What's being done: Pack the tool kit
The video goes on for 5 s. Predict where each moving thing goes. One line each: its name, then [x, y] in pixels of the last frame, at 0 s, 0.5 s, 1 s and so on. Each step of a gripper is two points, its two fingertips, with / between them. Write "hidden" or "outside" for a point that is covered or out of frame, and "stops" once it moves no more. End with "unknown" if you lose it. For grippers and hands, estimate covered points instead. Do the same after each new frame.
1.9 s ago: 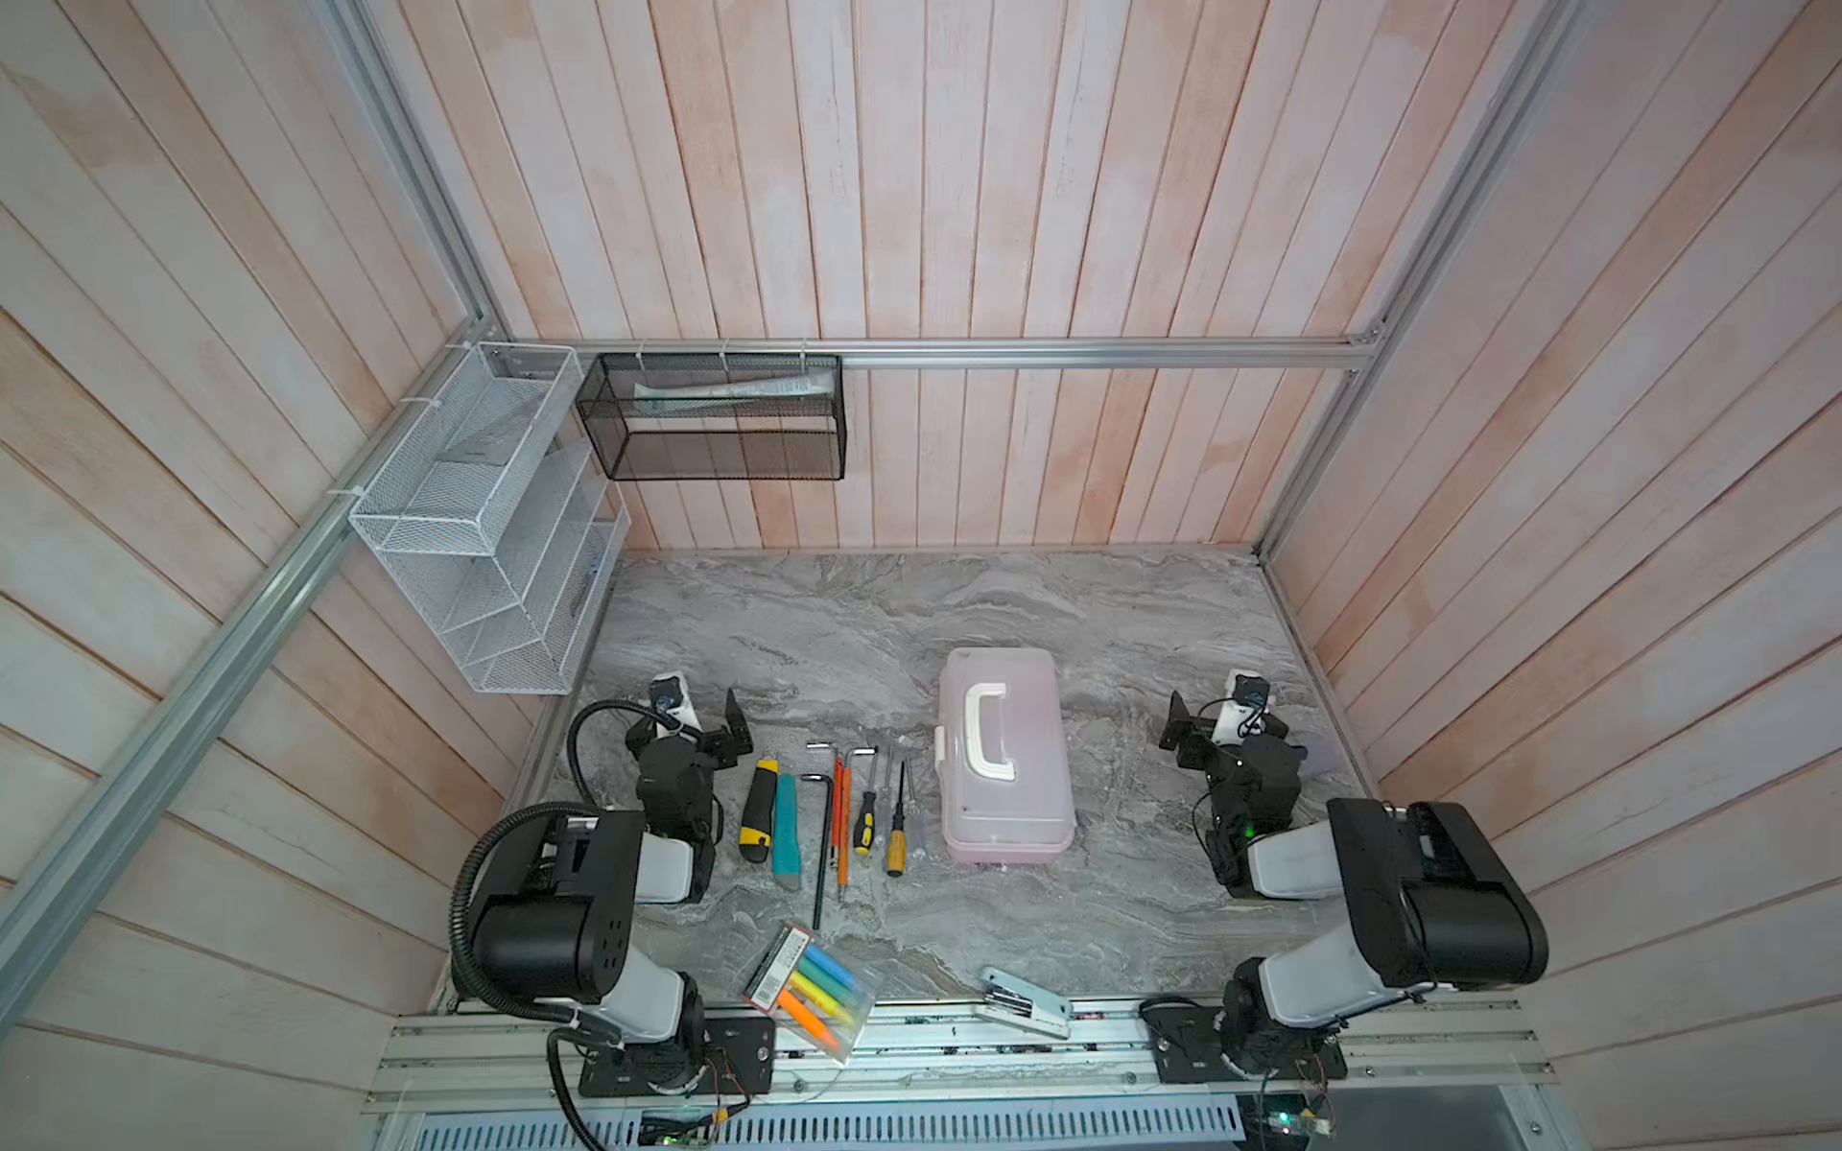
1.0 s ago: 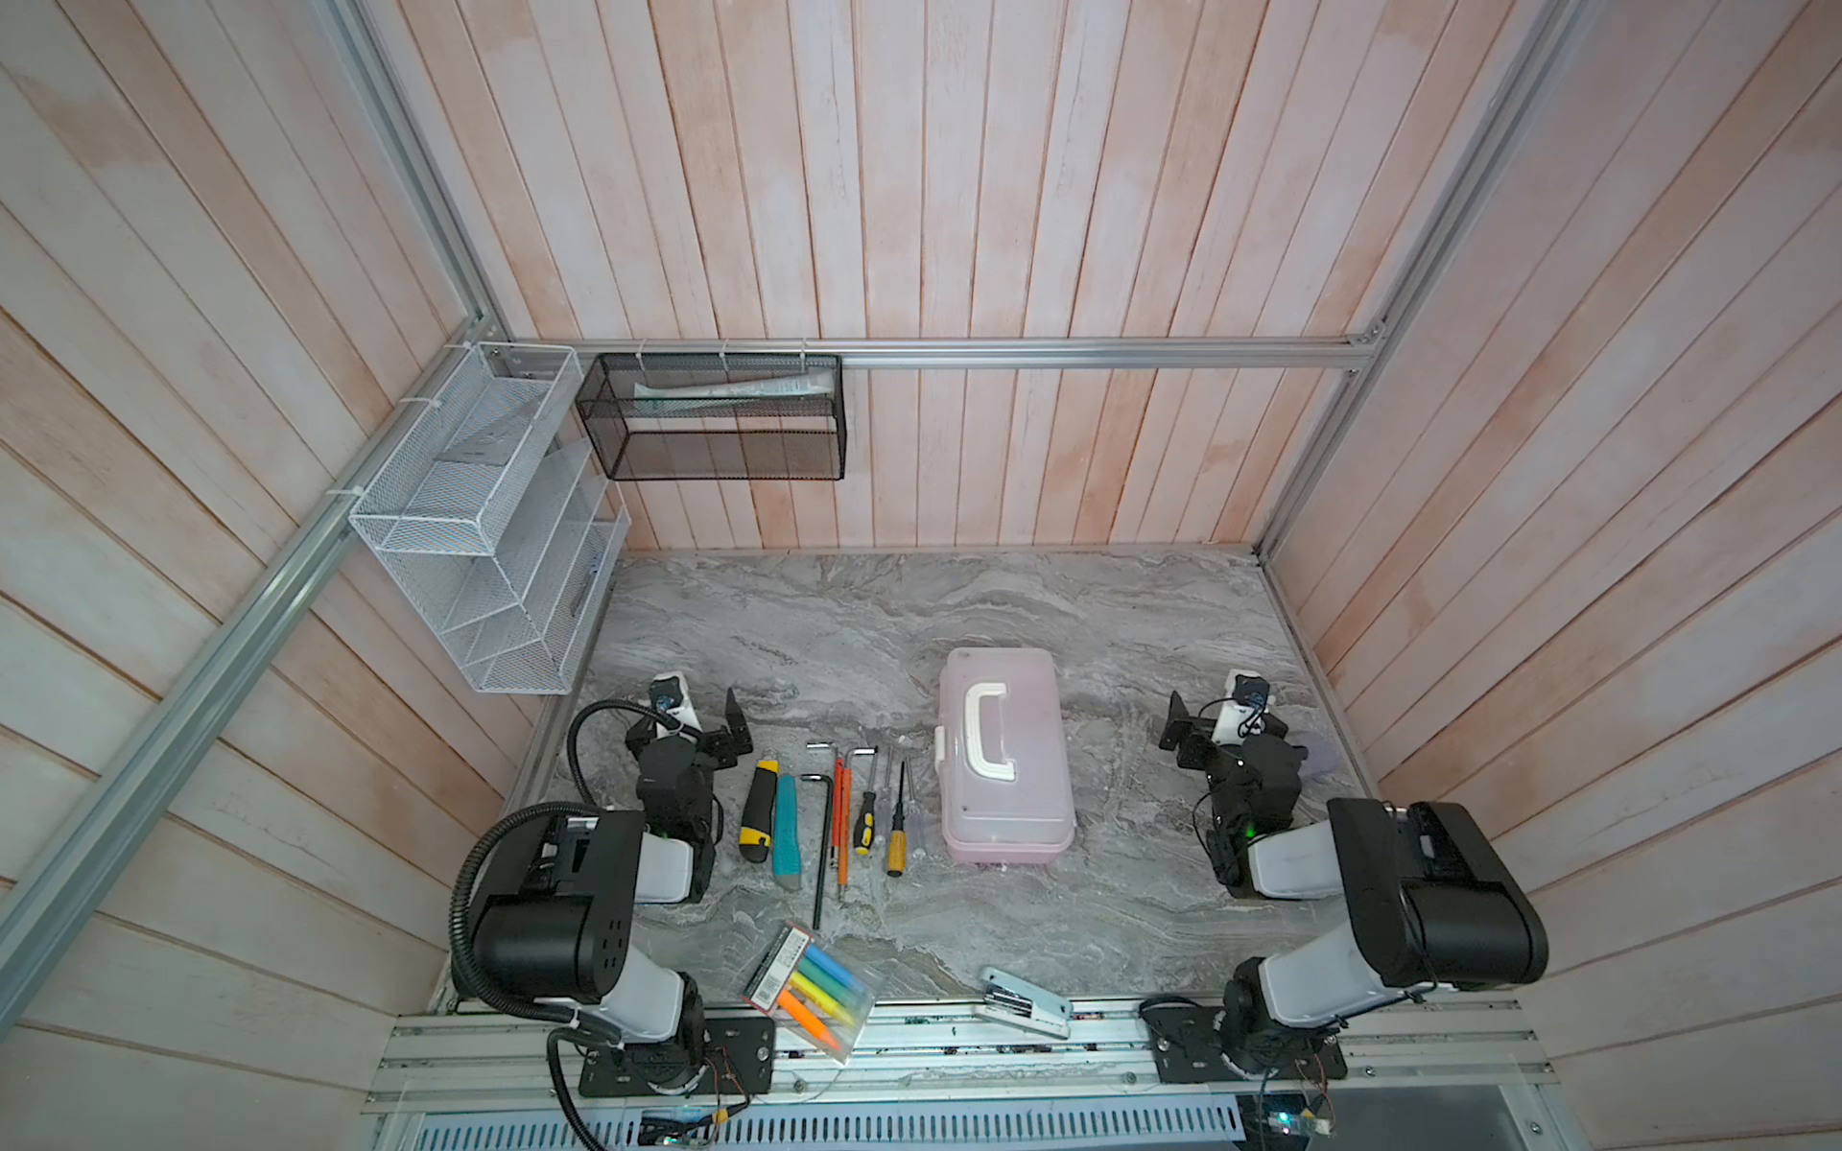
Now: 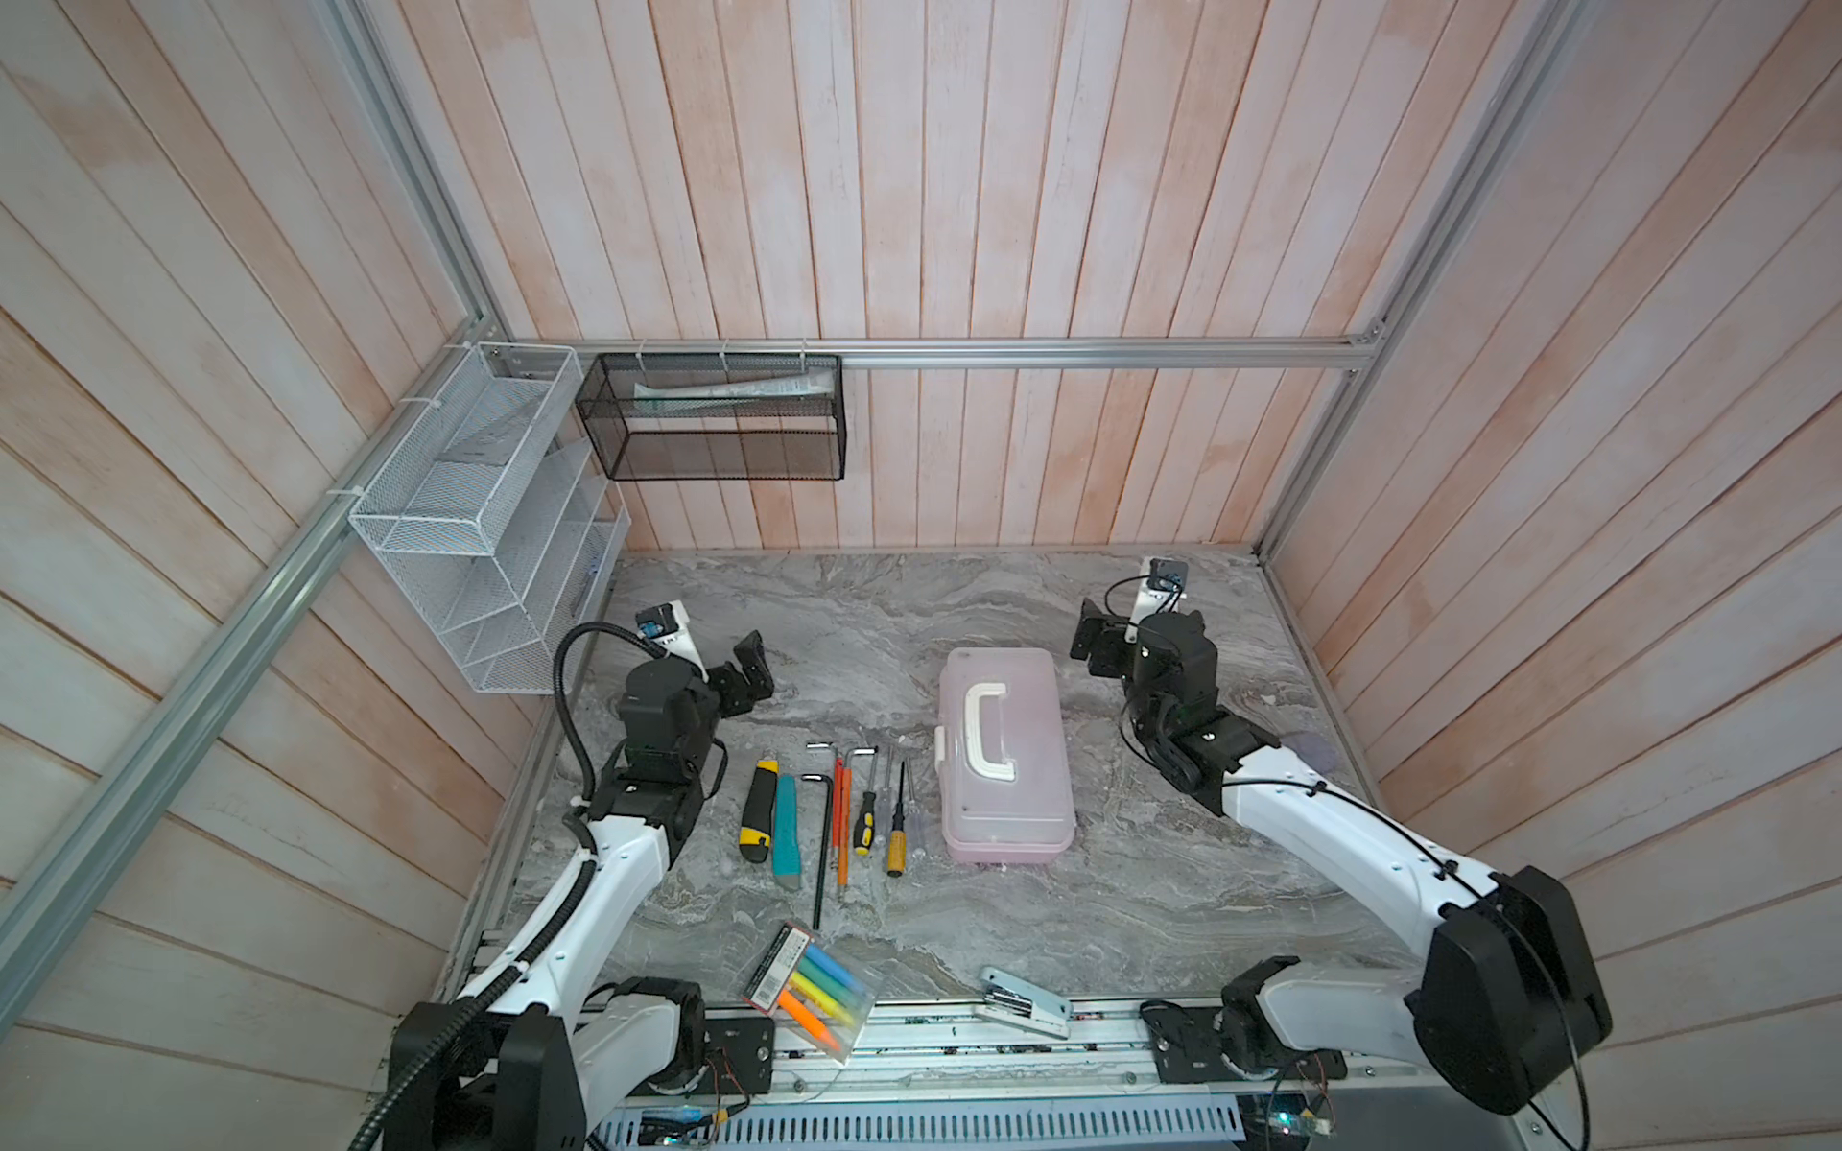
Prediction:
left gripper: [714, 639]/[757, 630] [829, 693]/[856, 695] [906, 730]/[922, 740] [926, 739]/[940, 750] [934, 728]/[946, 737] [935, 725]/[947, 734] [935, 716]/[945, 725] [935, 714]/[947, 722] [950, 711]/[956, 716] [971, 735]/[977, 740] [978, 735]/[984, 741]
right gripper: [1085, 599]/[1134, 610] [1015, 658]/[1042, 659] [968, 705]/[983, 699] [956, 722]/[970, 716] [953, 720]/[965, 714] [955, 719]/[966, 714] [946, 717]/[958, 711] [958, 716]/[970, 711] [1004, 705]/[1013, 702] stops

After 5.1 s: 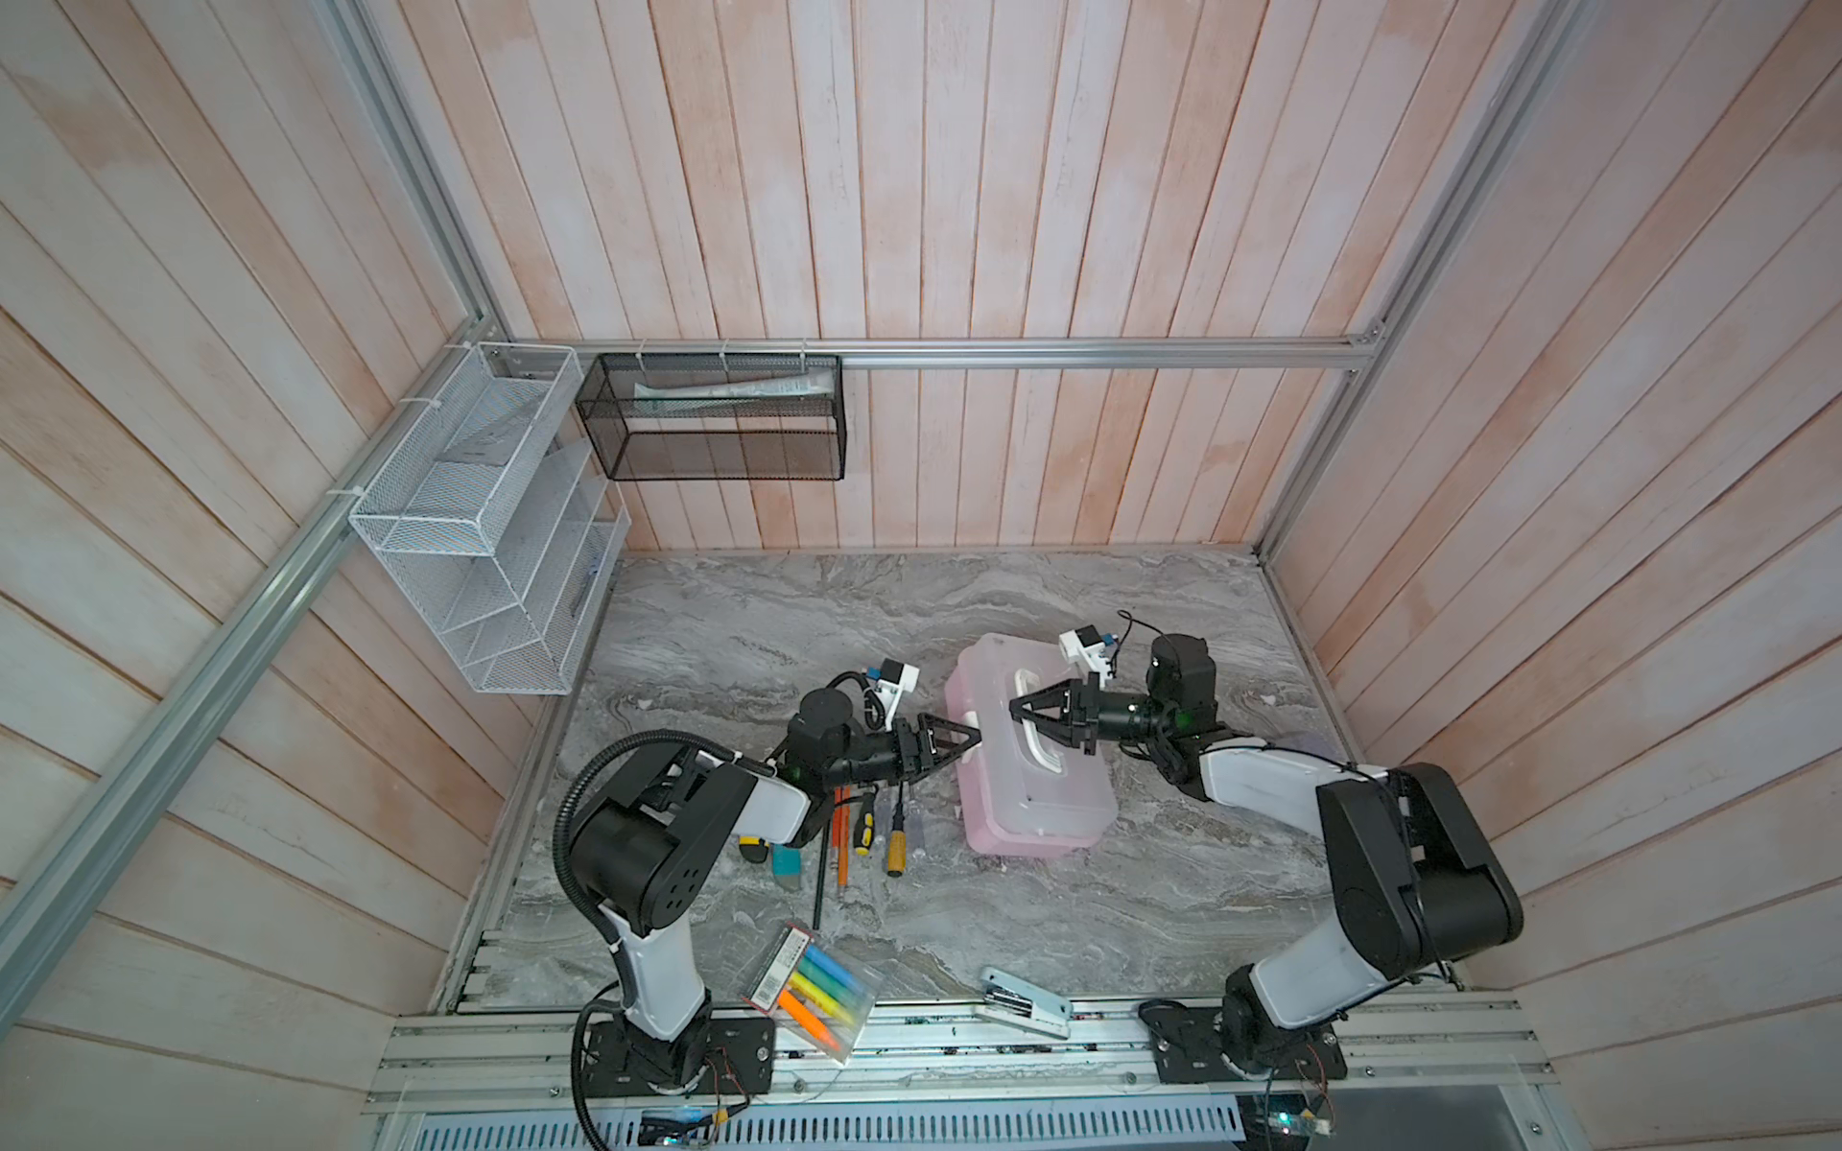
left gripper: [978, 734]/[984, 740] [950, 719]/[956, 728] [955, 731]/[960, 739] [984, 728]/[990, 734] [970, 716]/[976, 722] [932, 693]/[941, 699] [936, 729]/[949, 744] [958, 745]/[967, 771] [964, 737]/[973, 763] [935, 728]/[944, 748] [957, 687]/[969, 696]

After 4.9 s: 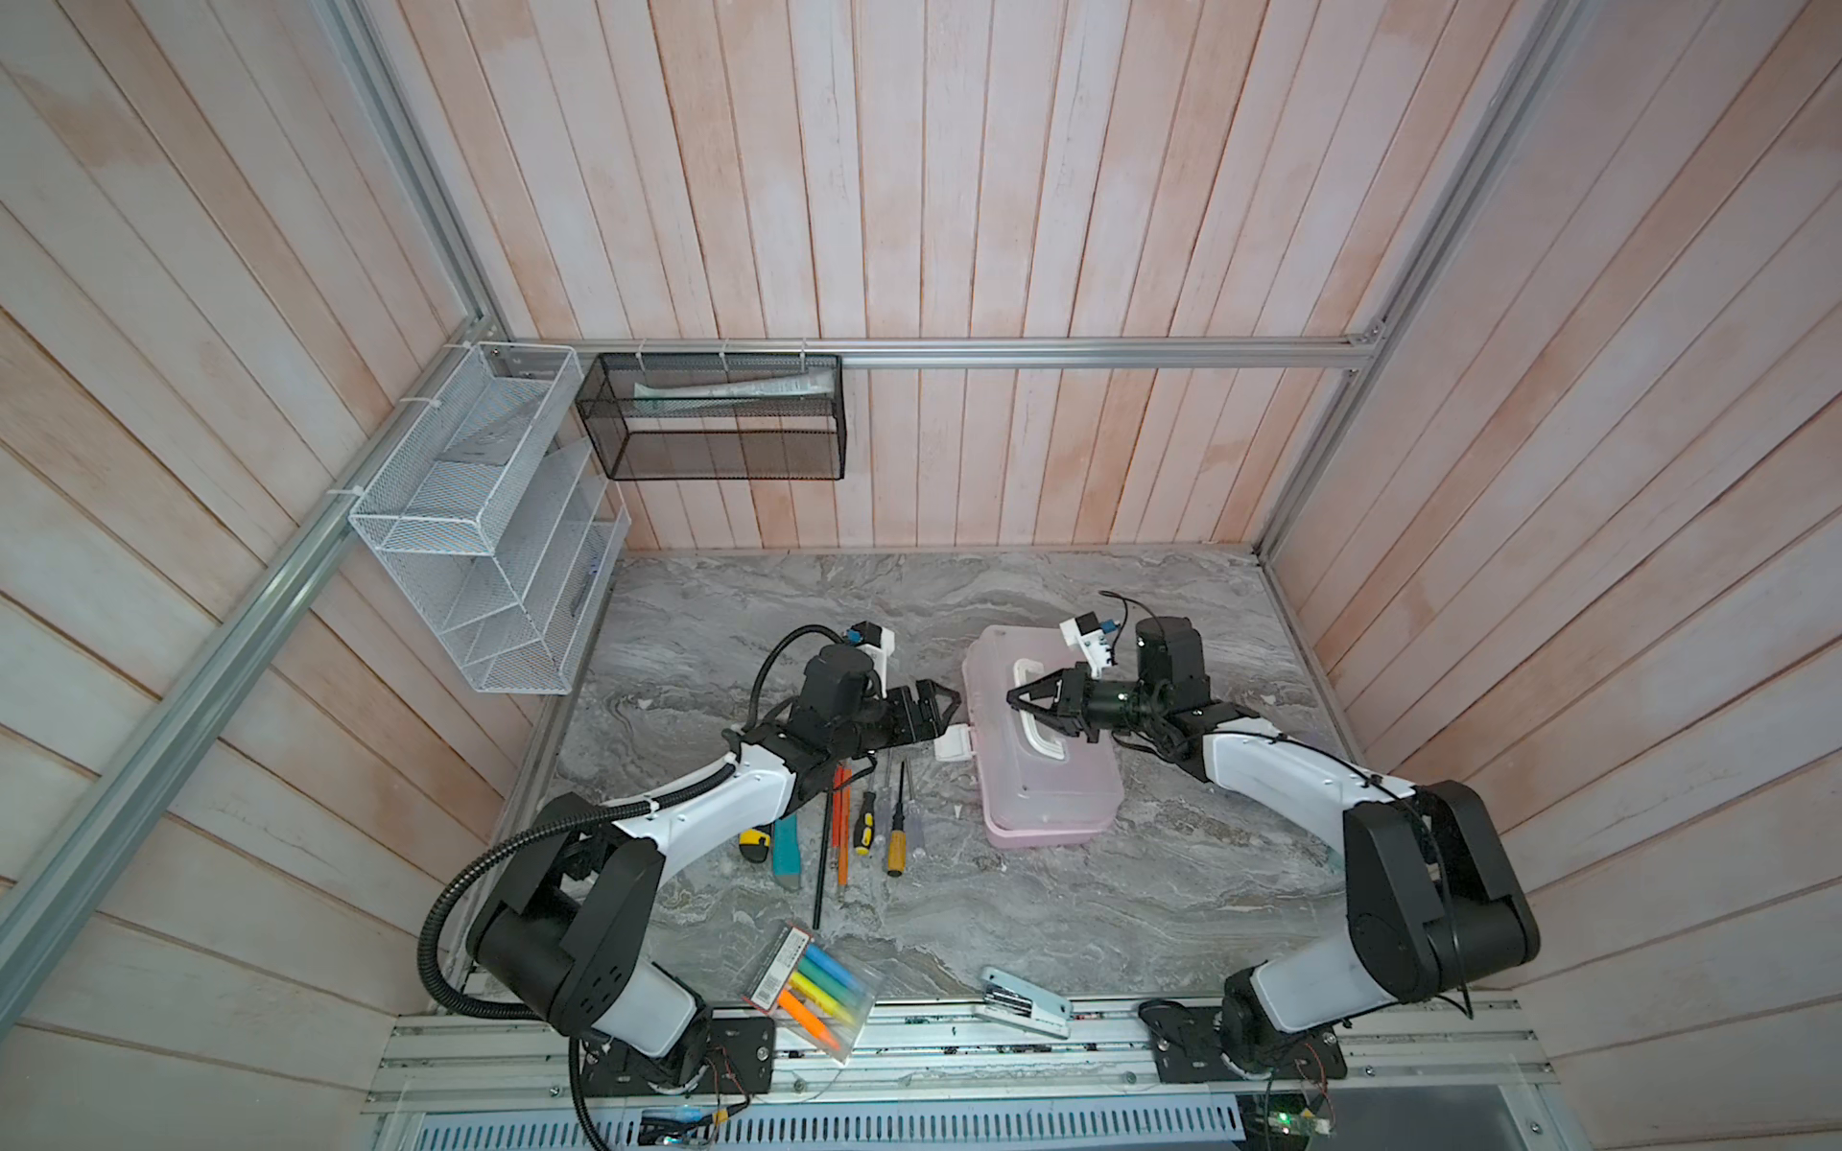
pink plastic toolbox with clear lid: [1039, 737] [1031, 741] [1027, 742] [1031, 741] [1040, 737] [1052, 734] [1067, 734] [1077, 734] [1084, 736] stops
left gripper: [950, 691]/[964, 699] [975, 679]/[984, 687] [994, 672]/[1000, 678] [1011, 665]/[1016, 671] [1047, 653]/[1053, 659] [1101, 639]/[1106, 648] [1161, 648]/[1167, 654] [1120, 638]/[1128, 643] [1040, 635]/[1053, 645] [998, 673]/[1012, 687] [972, 684]/[986, 699]
right gripper: [1004, 696]/[1013, 693] [1002, 692]/[1011, 690] [1001, 691]/[1010, 688] [1012, 679]/[1020, 676] [1074, 668]/[1083, 664] [1148, 667]/[1160, 661] [1189, 658]/[1201, 650] [1183, 660]/[1197, 652] [1133, 649]/[1151, 641] [1119, 647]/[1140, 639] [1120, 658]/[1140, 647]

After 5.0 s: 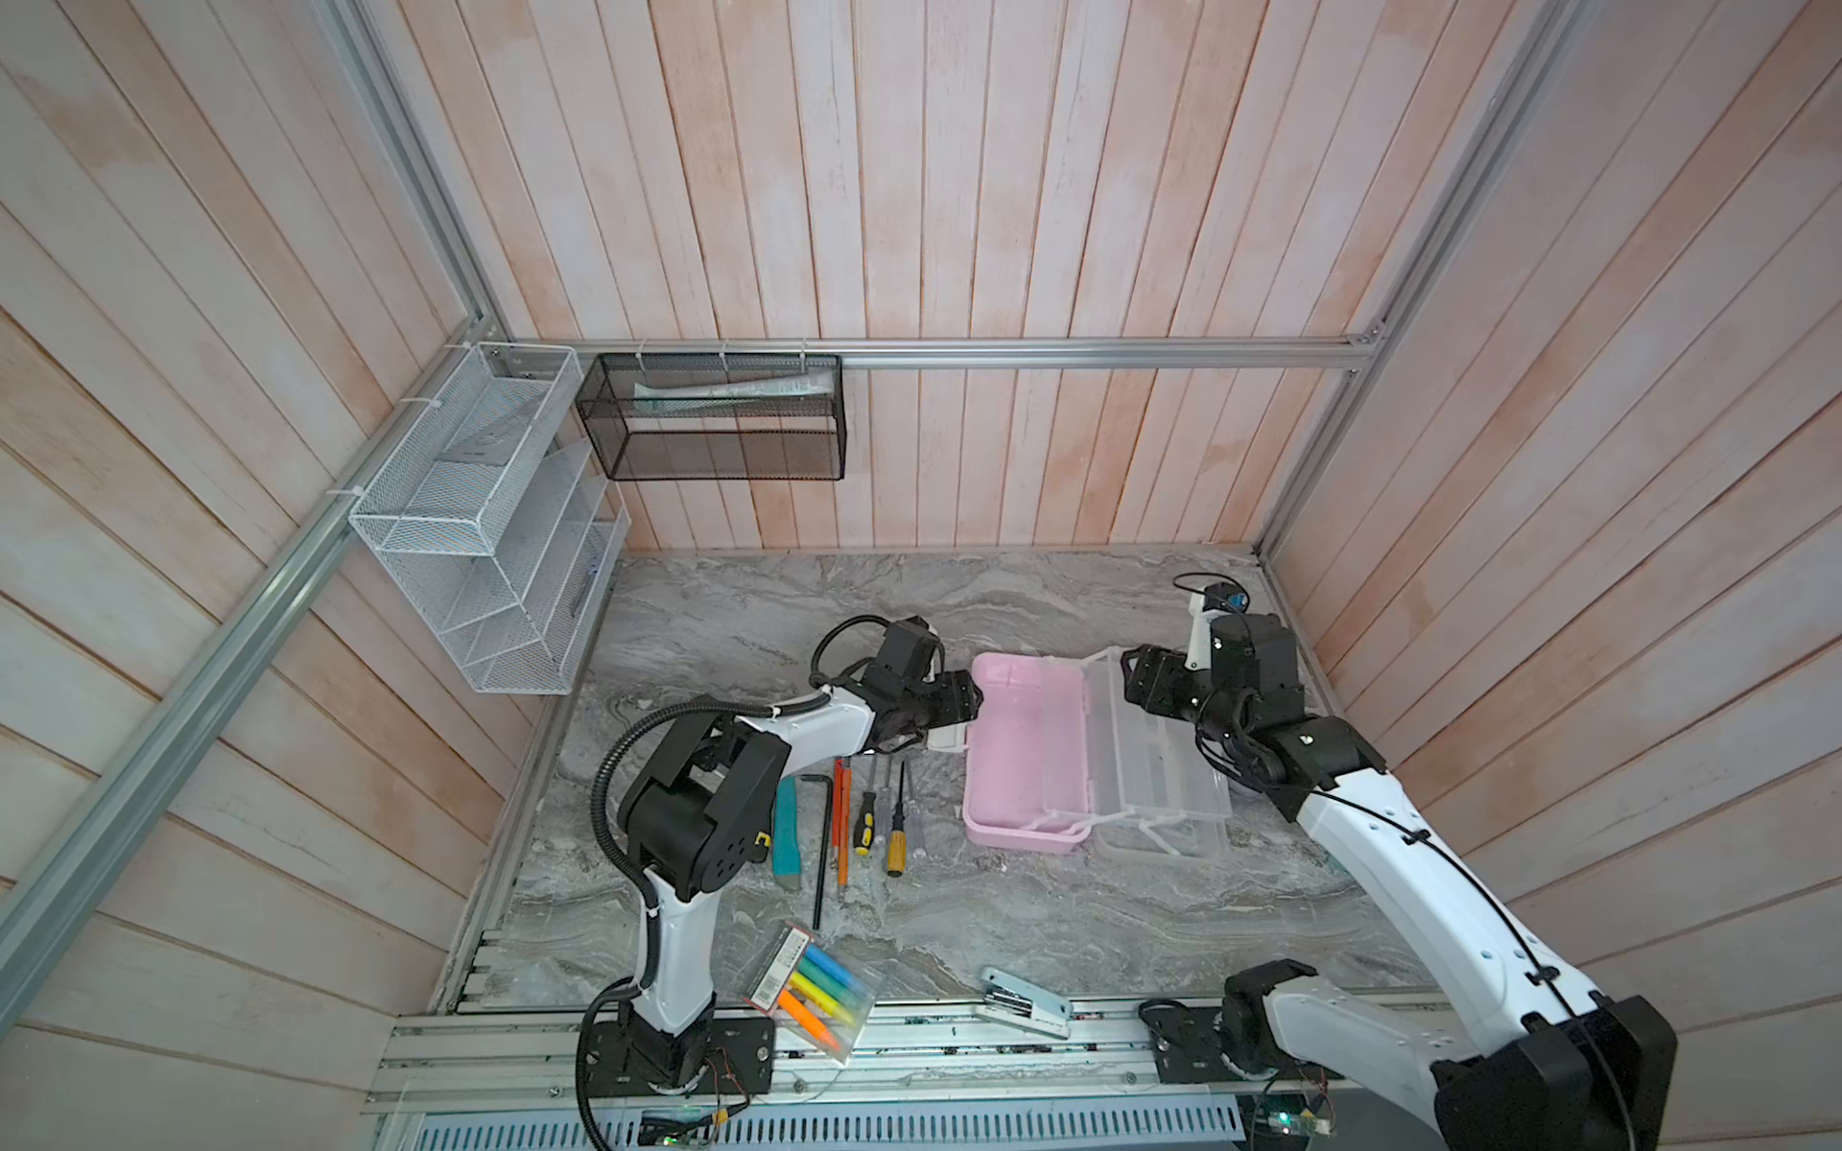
large black hex key: [823, 846] [823, 846] [823, 846] [823, 846] [823, 846] [823, 846] [826, 837] [824, 825] [854, 796] [949, 756] [993, 757]
left gripper: [970, 685]/[984, 699] [944, 693]/[958, 708] [864, 682]/[884, 705] [842, 747]/[865, 764] [820, 811]/[846, 823] [817, 814]/[843, 823] [820, 811]/[835, 814] [818, 797]/[833, 800] [848, 767]/[861, 770] [944, 727]/[955, 730] [986, 727]/[1000, 729]
right gripper: [1120, 659]/[1140, 647] [1111, 659]/[1131, 647] [1013, 699]/[1033, 688] [999, 708]/[1017, 698] [984, 716]/[1001, 708] [984, 719]/[1001, 711] [981, 722]/[999, 714] [988, 722]/[1003, 714] [990, 721]/[1006, 712] [1004, 711]/[1021, 702] [1030, 710]/[1048, 702]

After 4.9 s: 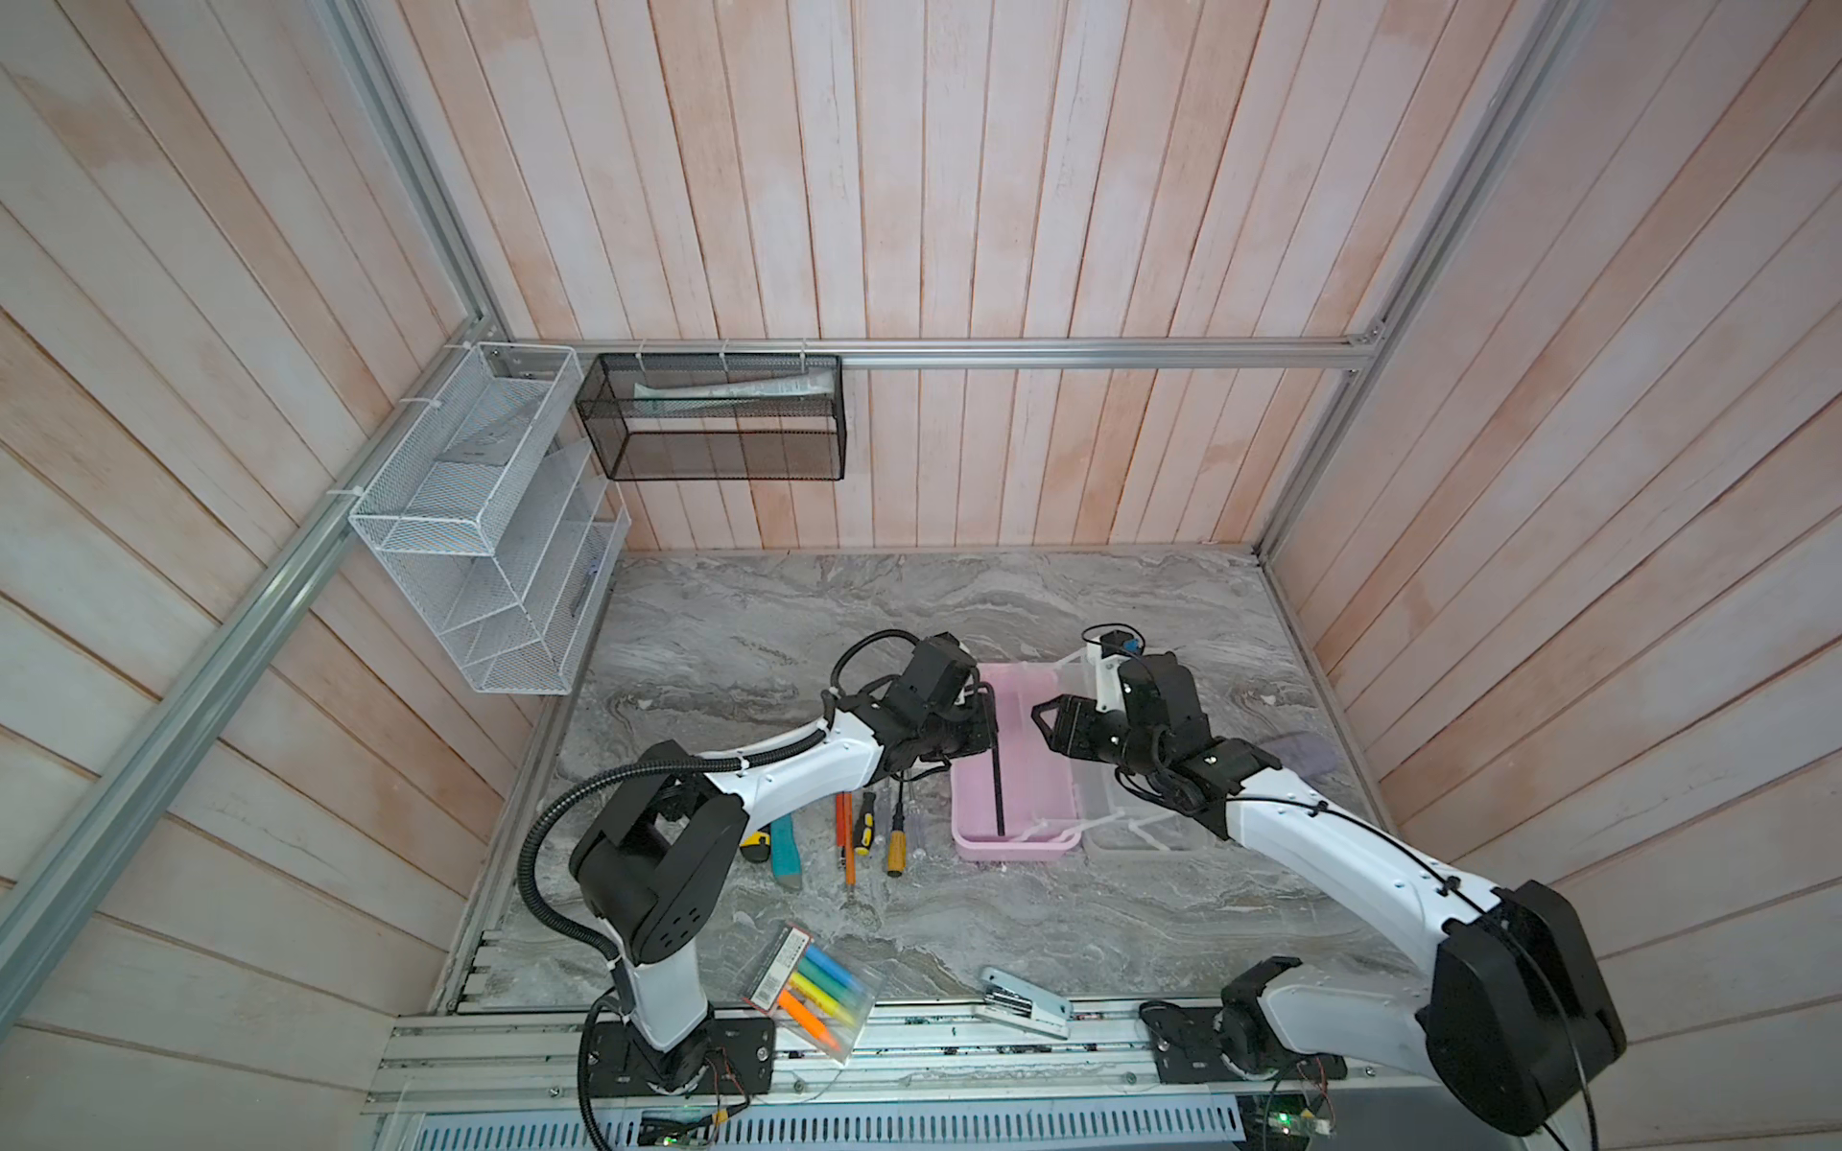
red-handled wrench: [838, 803] [838, 803] [838, 803] [838, 803] [838, 803] [838, 803] [839, 803] [841, 803] [835, 799] [869, 773] [956, 750]
left gripper: [987, 725]/[999, 728] [982, 735]/[1003, 733] [981, 696]/[999, 705] [901, 735]/[922, 743] [836, 769]/[859, 778] [830, 785]/[852, 794] [834, 784]/[855, 791] [838, 783]/[857, 787] [832, 779]/[846, 782] [866, 749]/[878, 752] [953, 724]/[964, 727]
right gripper: [1030, 711]/[1048, 702] [1030, 708]/[1048, 700] [1030, 699]/[1048, 691] [990, 718]/[1008, 710] [958, 734]/[975, 726] [955, 736]/[972, 728] [954, 735]/[971, 726] [954, 733]/[971, 724] [956, 729]/[973, 721] [971, 711]/[988, 702] [1005, 693]/[1022, 686]

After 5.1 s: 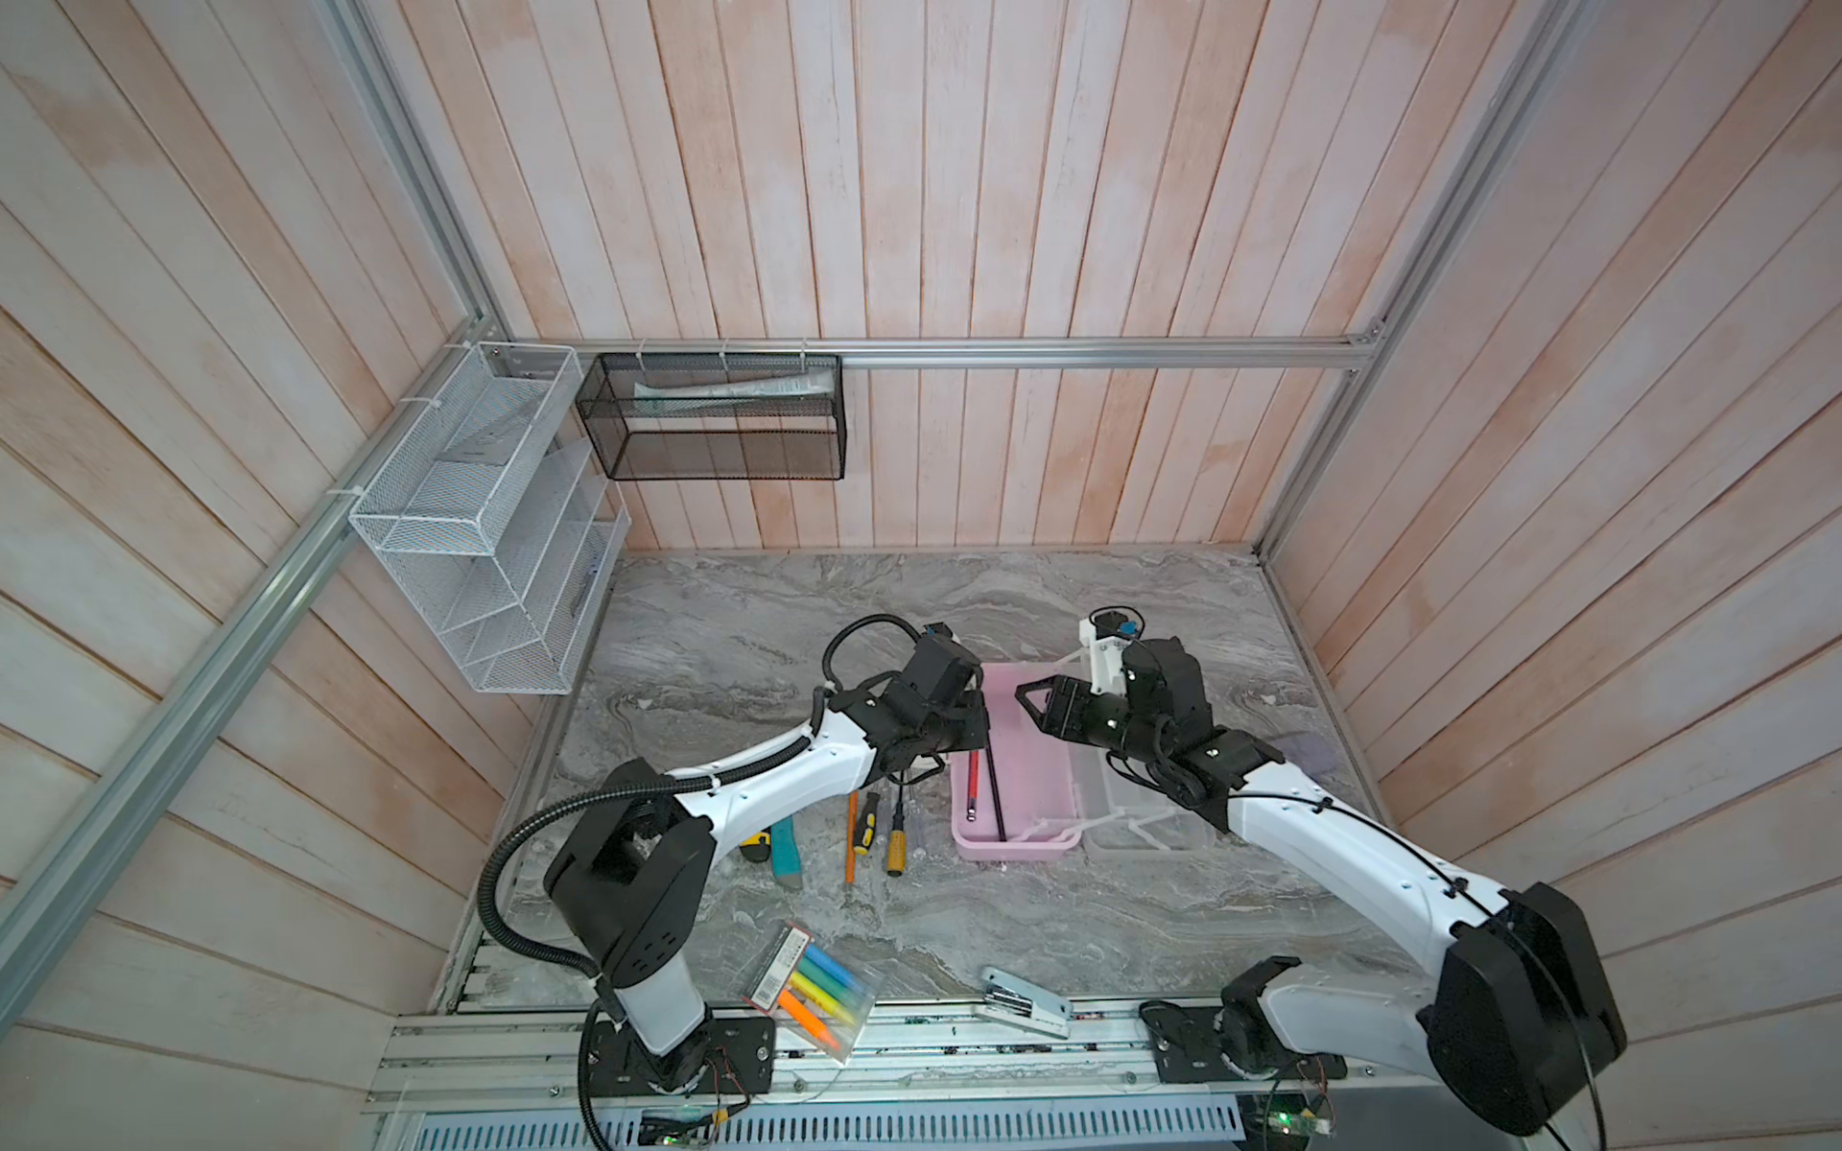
orange-handled wrench: [849, 826] [849, 826] [849, 826] [849, 826] [849, 826] [849, 826] [849, 826] [850, 825] [849, 822] [834, 807] [887, 742]
left gripper: [973, 722]/[984, 725] [990, 714]/[1001, 716] [984, 737]/[999, 740] [954, 722]/[972, 728] [889, 734]/[910, 742] [859, 775]/[881, 783] [843, 797]/[866, 803] [844, 796]/[864, 802] [843, 793]/[858, 796] [830, 775]/[844, 778] [878, 708]/[892, 711]
right gripper: [1013, 691]/[1030, 685] [1036, 702]/[1053, 693] [1039, 702]/[1056, 693] [1037, 695]/[1055, 688] [1019, 691]/[1036, 685] [989, 714]/[1006, 706] [976, 725]/[993, 716] [973, 725]/[990, 716] [974, 721]/[992, 712] [985, 713]/[1002, 704] [1001, 693]/[1019, 685]

